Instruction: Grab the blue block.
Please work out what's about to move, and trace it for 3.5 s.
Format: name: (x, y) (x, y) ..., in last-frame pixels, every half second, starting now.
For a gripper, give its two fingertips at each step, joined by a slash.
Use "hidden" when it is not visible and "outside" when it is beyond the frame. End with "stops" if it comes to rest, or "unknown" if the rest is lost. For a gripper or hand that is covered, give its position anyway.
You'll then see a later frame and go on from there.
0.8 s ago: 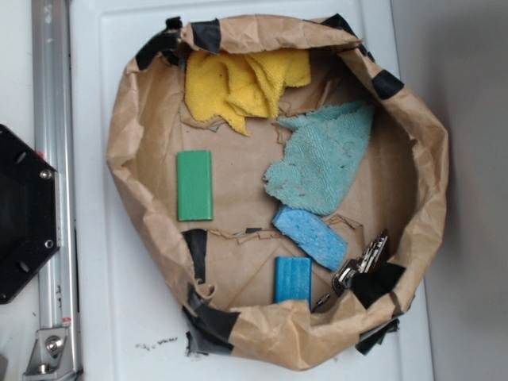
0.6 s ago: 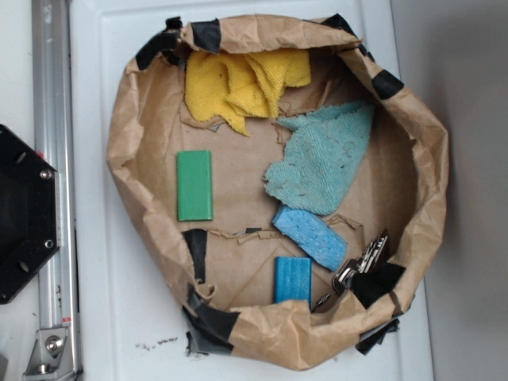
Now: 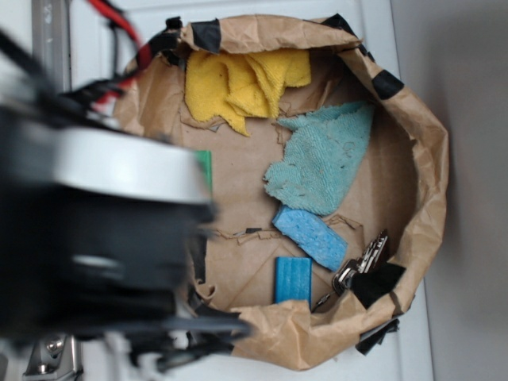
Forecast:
black robot gripper: (135, 198)/(131, 294) (254, 199)/(250, 286) (274, 204)/(269, 286) (294, 209)/(288, 286) (301, 228)/(295, 297) (305, 250)/(299, 311) (279, 246)/(272, 306) (266, 209)/(259, 269)

